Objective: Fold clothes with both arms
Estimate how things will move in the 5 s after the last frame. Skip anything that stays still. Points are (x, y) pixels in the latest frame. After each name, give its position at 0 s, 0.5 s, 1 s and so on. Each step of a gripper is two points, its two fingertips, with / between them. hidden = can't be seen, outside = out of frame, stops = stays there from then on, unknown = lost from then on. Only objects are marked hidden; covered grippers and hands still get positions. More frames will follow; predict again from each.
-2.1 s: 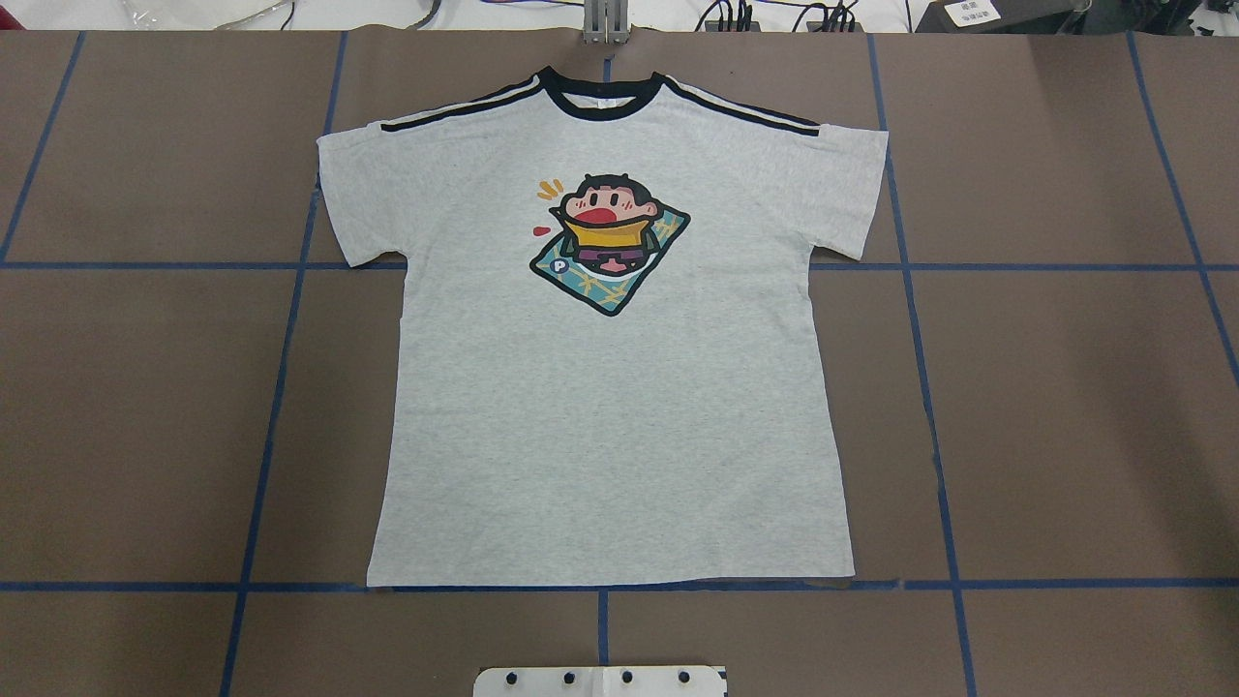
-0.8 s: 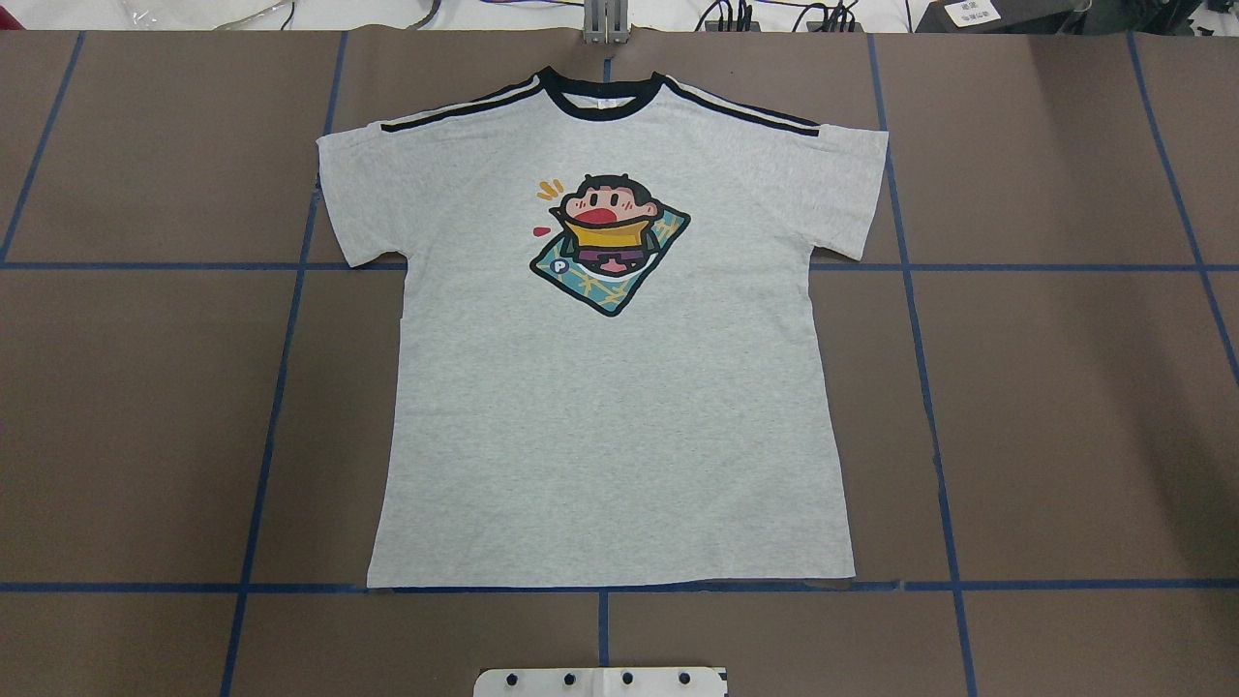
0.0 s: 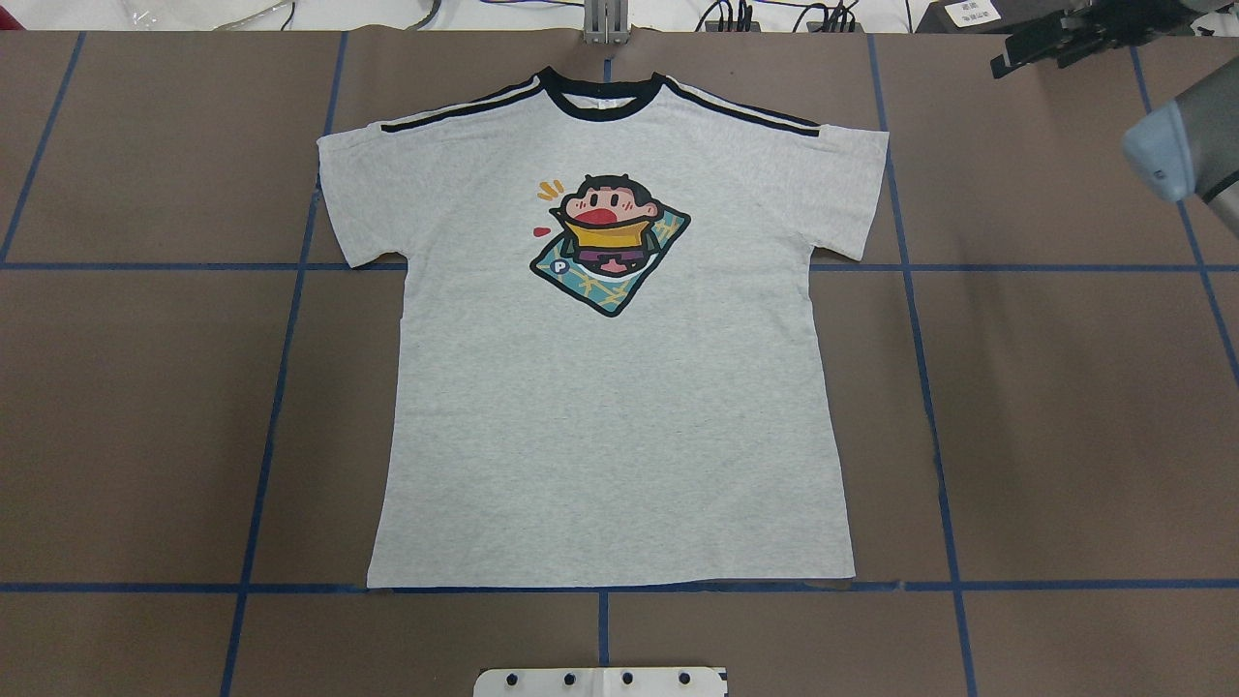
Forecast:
robot's right gripper: (988, 70)/(1048, 60) (867, 98)/(921, 102) (847, 138)/(894, 143) (859, 140)/(902, 145) (849, 131)/(888, 136) (852, 133)/(889, 137) (862, 135)/(883, 137) (873, 119)/(874, 119) (827, 108)/(828, 108) (762, 106)/(763, 106) (727, 94)/(728, 94)

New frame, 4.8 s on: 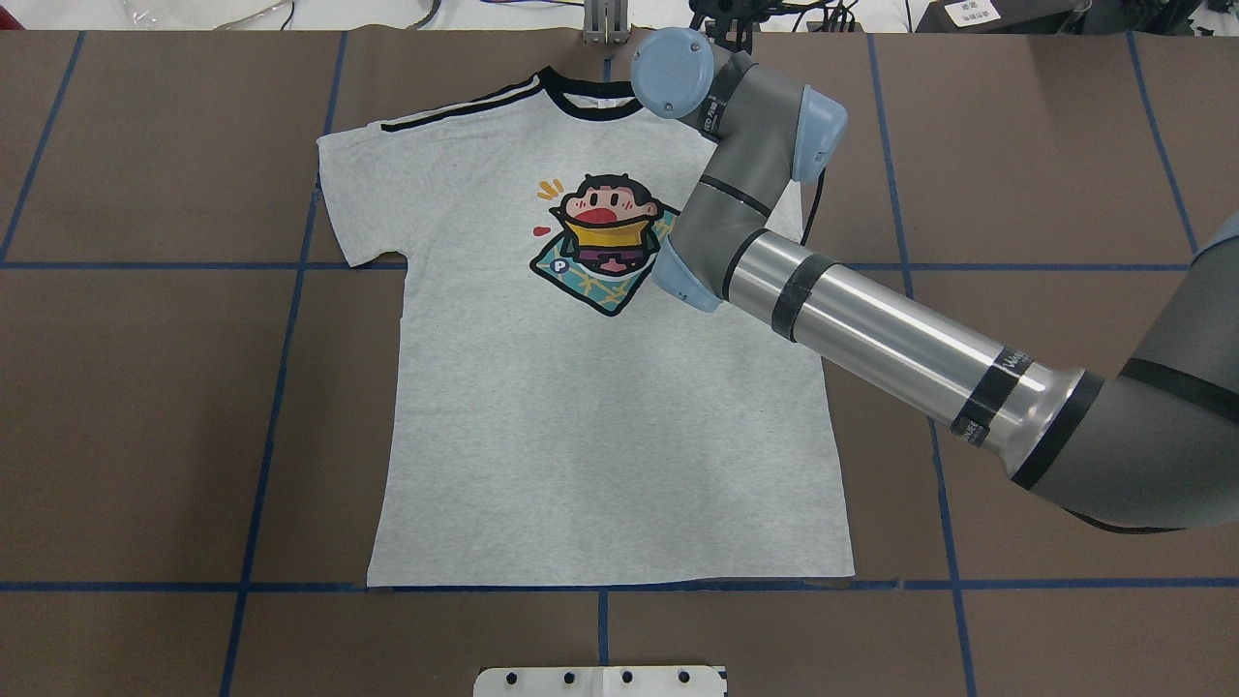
robot's left gripper: outside outside outside outside (105, 77)/(164, 79) (244, 109)/(290, 104) (288, 136)/(325, 132) (316, 151)/(348, 149) (324, 151)/(351, 149) (341, 142)/(343, 142) (377, 117)/(379, 117)
robot's right gripper: (740, 99)/(741, 99) (721, 97)/(724, 98) (703, 62)/(762, 68) outside (1080, 18)/(1149, 11) (1125, 34)/(1190, 27) (1128, 40)/(1193, 33) stops

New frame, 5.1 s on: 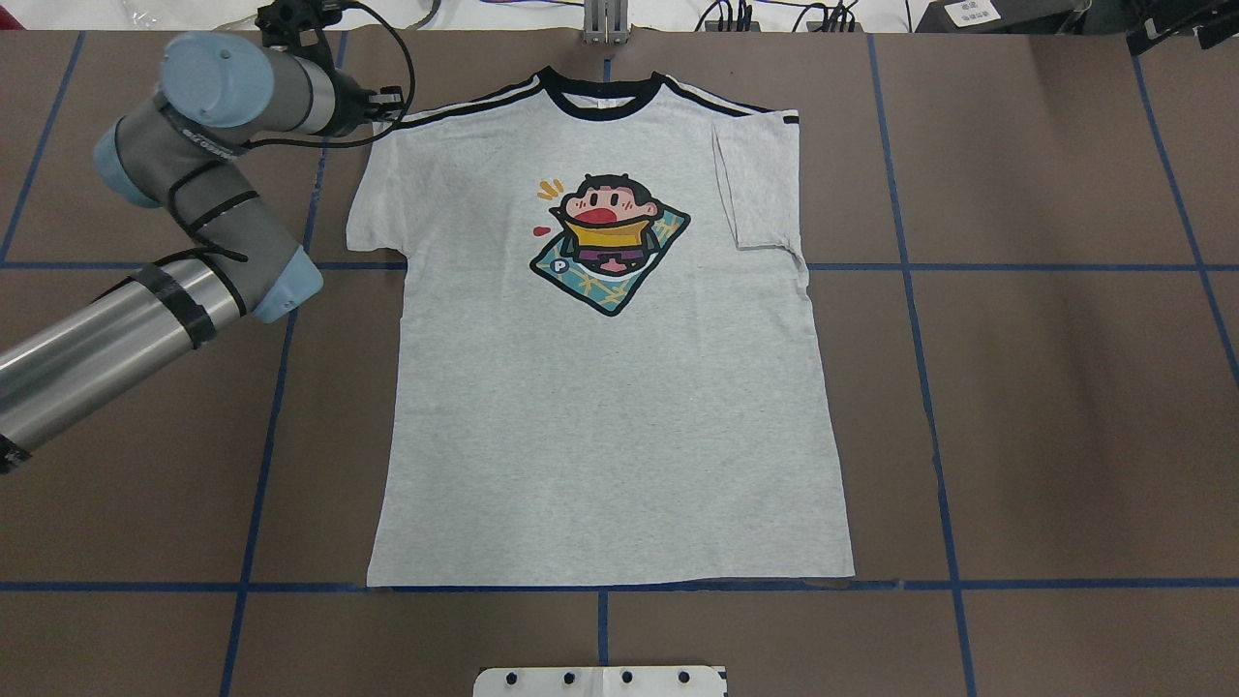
robot's left gripper: (393, 117)/(394, 117) (479, 135)/(480, 135) (496, 140)/(503, 139) (470, 158)/(528, 154) (426, 212)/(495, 211) (370, 380)/(438, 372) (375, 508)/(423, 493) (375, 546)/(416, 531) (357, 558)/(398, 544) (358, 566)/(399, 553) (365, 569)/(401, 557)
robot's right gripper: (1133, 47)/(1198, 41) (1137, 55)/(1202, 48) (1141, 61)/(1206, 55) (1096, 81)/(1165, 76) (939, 225)/(1016, 228) (862, 381)/(938, 398) (860, 477)/(929, 500) (852, 494)/(921, 517) stops

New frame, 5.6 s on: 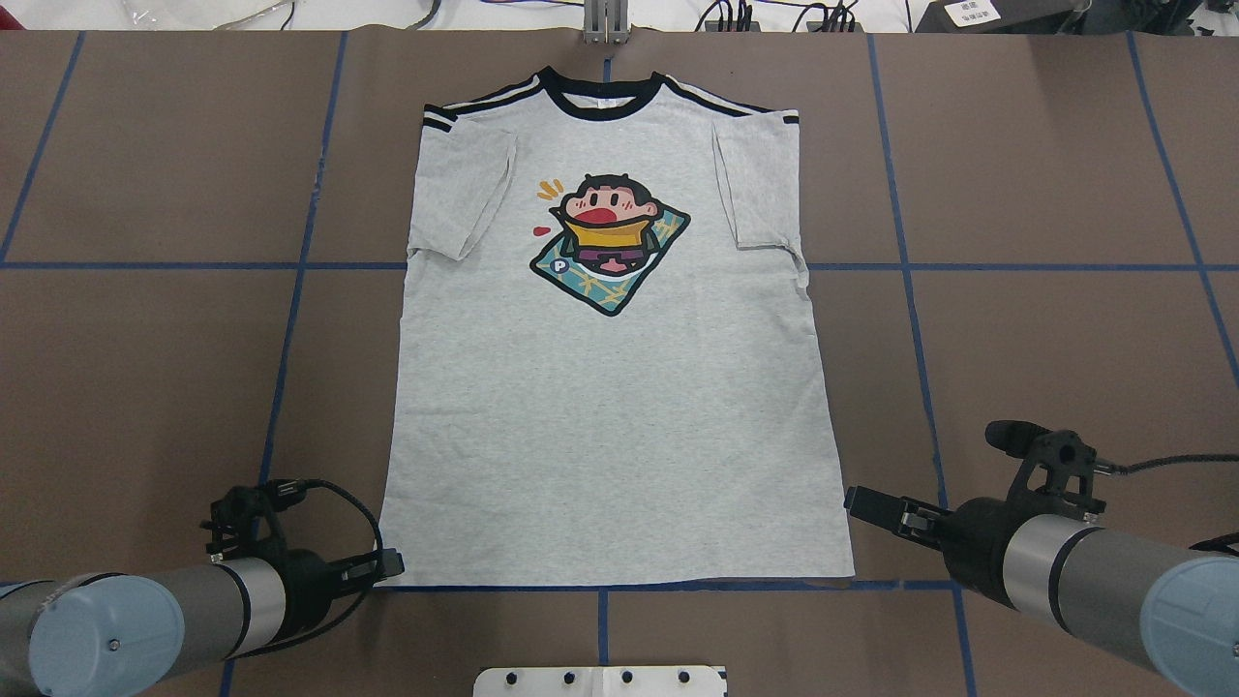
robot's left gripper: (367, 573)/(403, 561) (368, 577)/(404, 565) (372, 577)/(403, 568) (374, 577)/(401, 568) (386, 573)/(393, 571) (391, 571)/(393, 570) (404, 556)/(406, 555) (415, 538)/(416, 538) (415, 528)/(417, 527) (412, 521)/(413, 520) (409, 520)/(411, 519)
robot's right gripper: (849, 497)/(919, 520) (849, 497)/(919, 520) (849, 497)/(920, 520) (849, 497)/(919, 520) (849, 497)/(920, 520) (849, 498)/(919, 520) (857, 499)/(910, 529) (836, 510)/(881, 545) (827, 532)/(869, 568) (824, 542)/(867, 576) (811, 542)/(851, 573)

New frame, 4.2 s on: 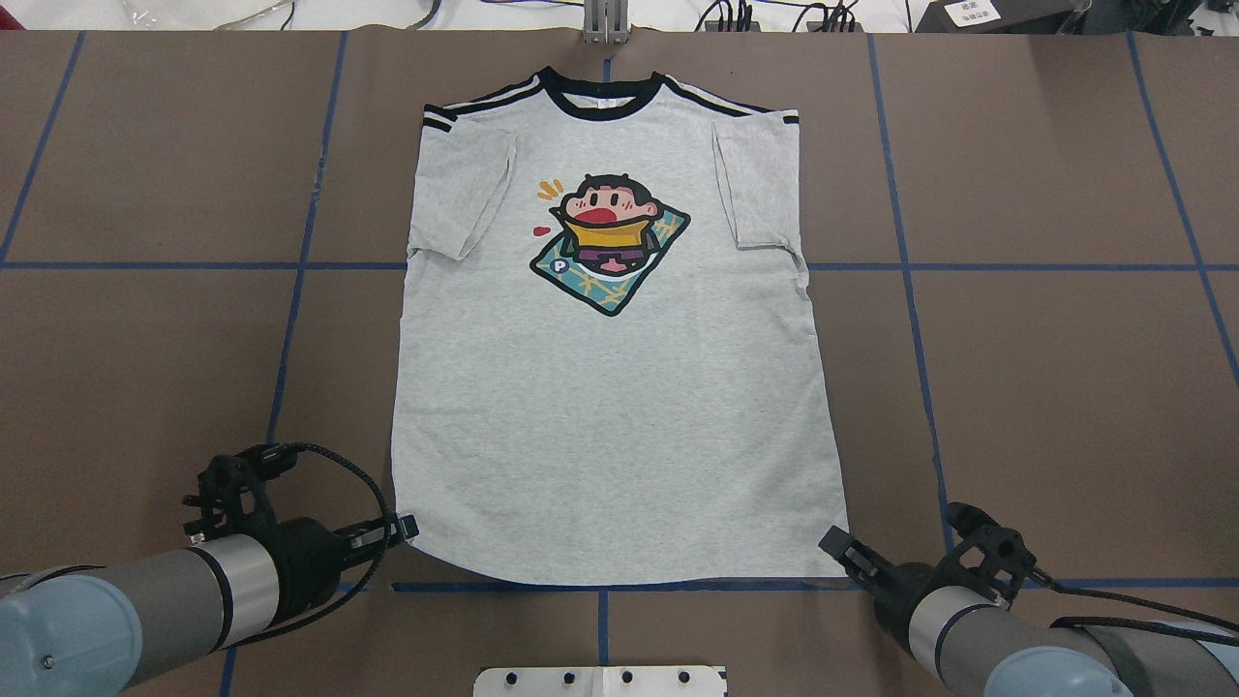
grey printed T-shirt: (614, 343) (614, 343) (613, 342) (612, 341) (611, 347) (608, 367) (606, 363) (606, 319) (606, 295) (602, 285) (600, 279)
robot's left gripper: (413, 524)/(415, 523) (410, 520)/(412, 520) (408, 520)/(410, 520) (408, 521)/(410, 520) (376, 541)/(378, 541) (340, 576)/(343, 575) (416, 403)/(418, 402) (396, 255)/(399, 254) (405, 204)/(406, 204) (398, 189)/(400, 189) (390, 182)/(392, 182)
robot's right gripper: (827, 538)/(870, 573) (818, 543)/(859, 575) (810, 542)/(847, 571) (828, 549)/(830, 551) (849, 547)/(851, 549) (889, 533)/(891, 534) (793, 391)/(796, 393) (777, 281)/(779, 283) (778, 240)/(780, 241) (793, 202)/(795, 202) (801, 197)/(803, 198)

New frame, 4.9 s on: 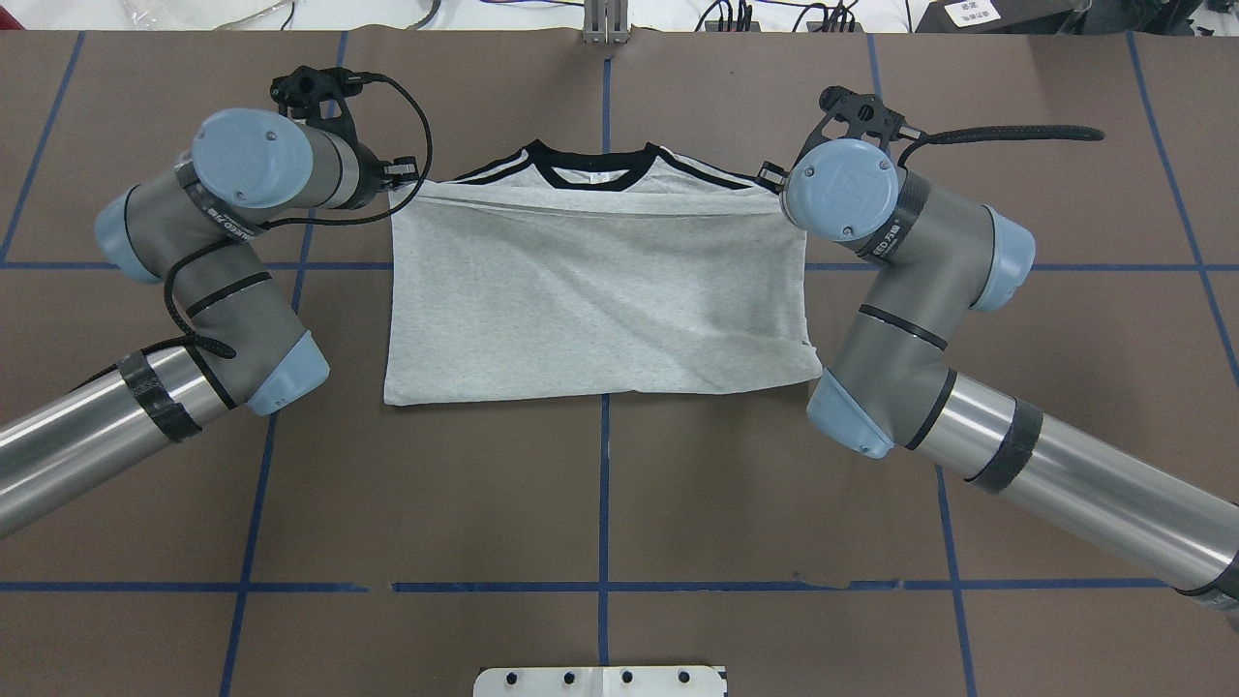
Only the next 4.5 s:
grey printed T-shirt: (600, 279) (600, 279) (600, 279) (600, 279) (600, 279) (600, 279) (600, 279) (600, 279) (591, 280) (534, 270)
robot's left gripper: (391, 182)/(393, 182) (387, 186)/(392, 185) (360, 181)/(422, 184) (332, 259)/(398, 263) (349, 351)/(405, 350) (382, 387)/(420, 385) (388, 391)/(420, 389) (401, 389)/(401, 389) (377, 382)/(378, 382) (284, 259)/(284, 259)
robot's right gripper: (801, 197)/(803, 198) (801, 195)/(805, 197) (779, 158)/(837, 180) (778, 153)/(845, 175) (776, 152)/(844, 175) (776, 153)/(844, 176) (774, 157)/(842, 180) (772, 163)/(839, 186) stops

